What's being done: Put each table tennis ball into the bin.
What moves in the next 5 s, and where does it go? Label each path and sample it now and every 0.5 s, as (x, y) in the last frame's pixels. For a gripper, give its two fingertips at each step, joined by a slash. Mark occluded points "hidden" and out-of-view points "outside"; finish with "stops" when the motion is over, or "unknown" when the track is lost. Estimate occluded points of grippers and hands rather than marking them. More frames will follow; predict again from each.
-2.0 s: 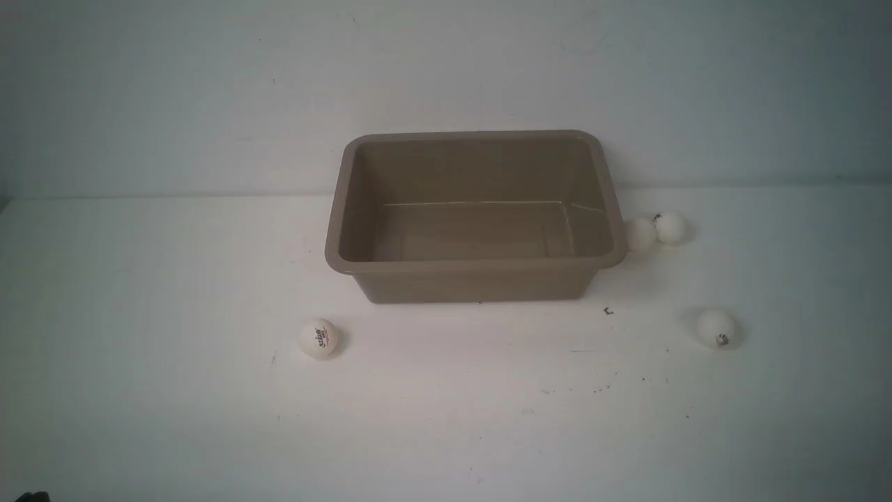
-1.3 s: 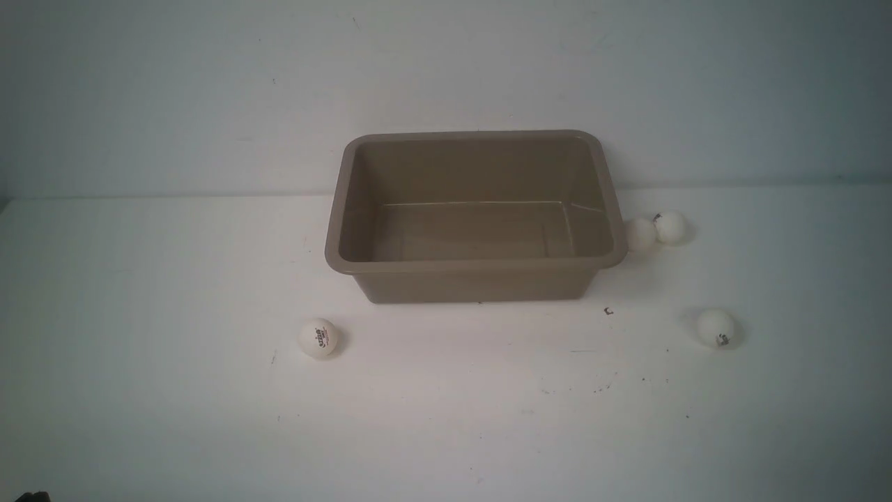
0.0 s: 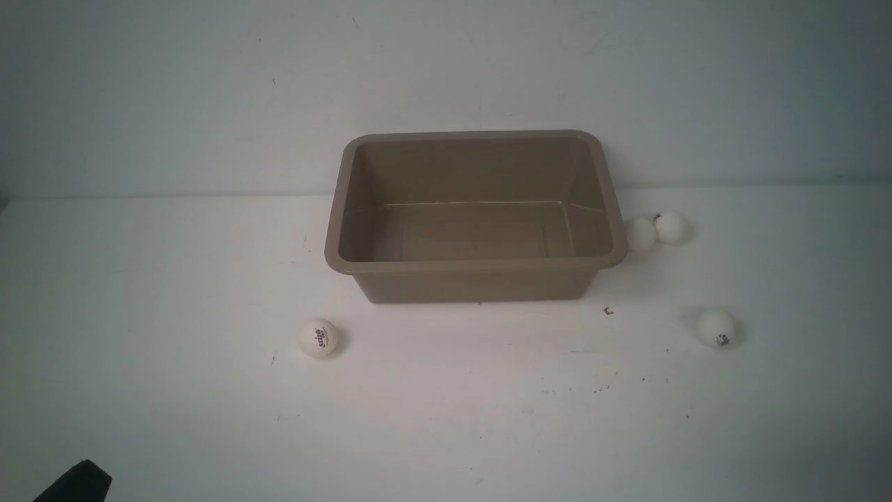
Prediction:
white table tennis ball: (318, 337) (318, 337) (318, 337) (318, 337) (318, 337) (318, 337) (318, 337) hidden hidden hidden (346, 190)
robot's left gripper: (91, 476)/(91, 476) (64, 433)/(64, 433) (43, 404)/(43, 404) (153, 281)/(153, 281) (199, 294)/(199, 294) (294, 308)/(315, 316) (283, 306)/(331, 326) (285, 328)/(332, 347) (303, 337)/(349, 352) (303, 344)/(330, 354) (323, 172)/(355, 187)
robot's right gripper: outside outside outside (827, 188)/(827, 188) (770, 213)/(770, 213) (760, 228)/(760, 228) (759, 229)/(760, 228) (759, 229)/(759, 229) (759, 230)/(759, 229) (761, 226)/(761, 226) (763, 223)/(763, 223)

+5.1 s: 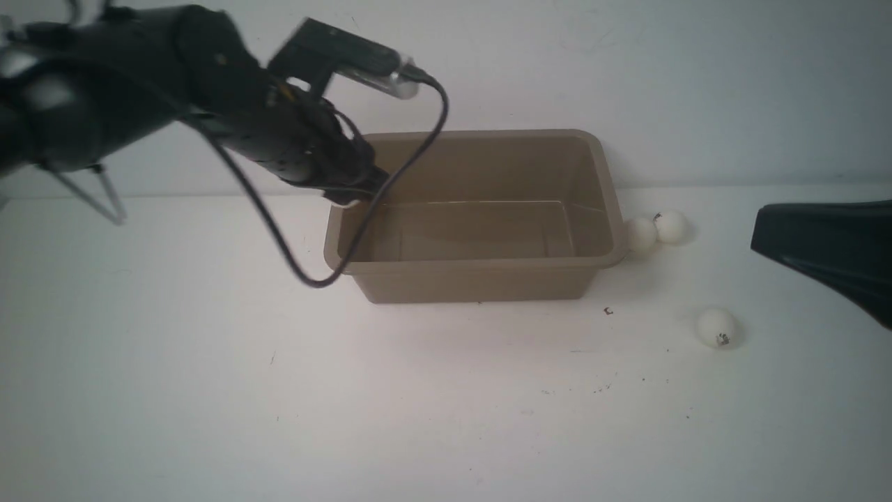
white table tennis ball: (346, 190) (399, 219) hidden (452, 273) (442, 271) (425, 272) stops
robot's left gripper: (347, 175)/(377, 190) (404, 209)/(432, 222) (395, 204)/(434, 223) (306, 28)/(334, 45) (194, 24)/(227, 49) (185, 66)/(216, 92) (51, 108)/(86, 145) (24, 155)/(59, 194) stops
robot's right gripper: (763, 224)/(763, 223) (750, 246)/(750, 246) (767, 217)/(768, 217) (792, 211)/(793, 211) (884, 246)/(885, 246) (863, 420)/(864, 420) (759, 280)/(764, 278) (702, 303)/(756, 289) (695, 334)/(748, 319) (694, 329)/(736, 318) (686, 253)/(720, 241)

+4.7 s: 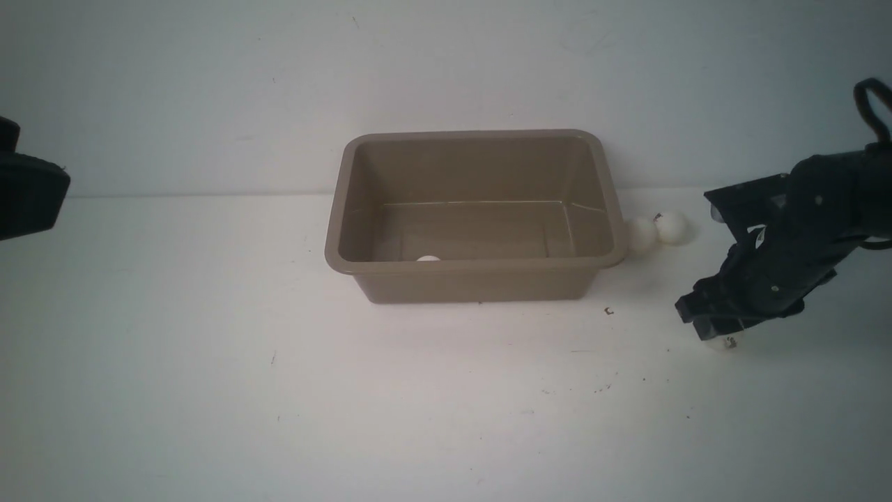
white table tennis ball: (721, 330) hidden hidden (537, 255) (500, 224) (478, 207) (475, 203) (485, 204) (510, 204) stops
white table tennis ball: (670, 227) (670, 227) (670, 227) (670, 227) (670, 227) (670, 227) (670, 227) (670, 228) (671, 224) (624, 170) (557, 149)
robot's right gripper: (705, 333)/(738, 324) (632, 187)/(665, 172) (555, 211)/(584, 197) (547, 201)/(587, 180) (685, 155)/(734, 148) (671, 205)/(715, 200) (662, 223)/(705, 218) (653, 230)/(694, 225) (652, 229)/(684, 225) (647, 181)/(678, 176) (513, 149)/(541, 138)

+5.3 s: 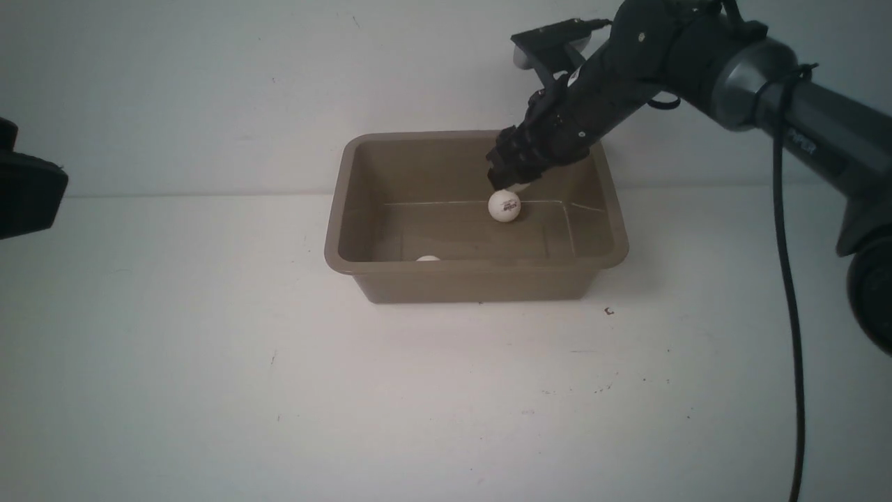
white table tennis ball: (516, 176) (504, 233) (477, 256) (459, 258) stops
robot's left gripper: (18, 155)/(54, 193) (18, 155)/(54, 193) outside/(36, 188) (35, 161)/(70, 197) (33, 160)/(68, 196) (68, 159)/(102, 192) (150, 101)/(183, 132) (159, 104)/(191, 135) (166, 115)/(198, 146) (166, 127)/(196, 158) (166, 128)/(197, 159)
robot's right gripper: (495, 177)/(522, 166) (489, 200)/(518, 189) (476, 178)/(507, 163) (663, 12)/outside (759, 37)/(778, 24) (708, 160)/(722, 147) (633, 204)/(641, 187) (628, 223)/(636, 205) (607, 226)/(615, 206) (609, 226)/(620, 201) (607, 219)/(620, 193)

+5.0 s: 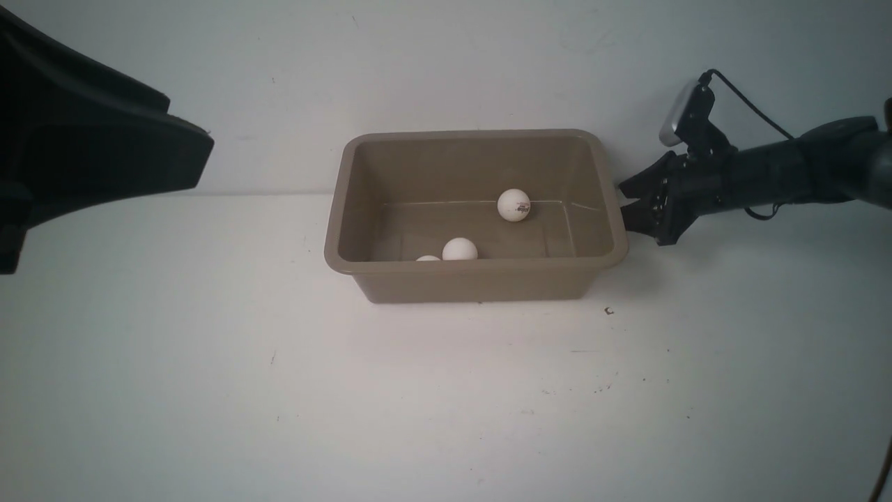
white table tennis ball: hidden hidden hidden (598, 81) (554, 156) (499, 250) (495, 251) (492, 252) stops
robot's left gripper: (167, 128)/(197, 159) (168, 128)/(199, 160) (168, 128)/(199, 160) (168, 128)/(198, 160) (146, 163)/(176, 197) (72, 153)/(103, 194) outside outside outside outside outside
robot's right gripper: (607, 218)/(619, 192) (579, 236)/(592, 209) (592, 230)/(605, 209) (626, 112)/(641, 90) (492, 180)/(505, 154) (490, 208)/(507, 184) (558, 46)/(559, 45) outside outside outside outside

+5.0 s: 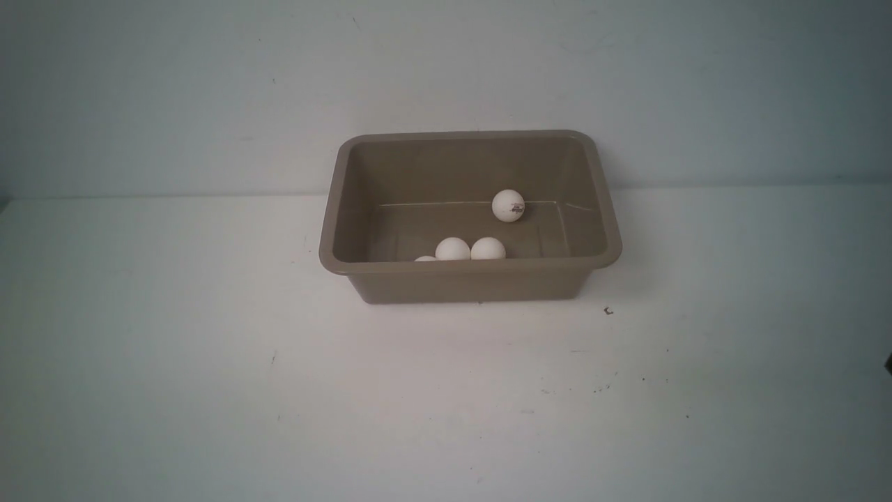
robot's left gripper: outside outside outside outside/(0, 468) outside stops
robot's right gripper: outside (844, 380)/(845, 380) (835, 386)/(836, 386) (835, 386)/(836, 386) (835, 386)/(836, 386) (835, 386)/(836, 386) (876, 394)/(877, 394) outside outside outside outside

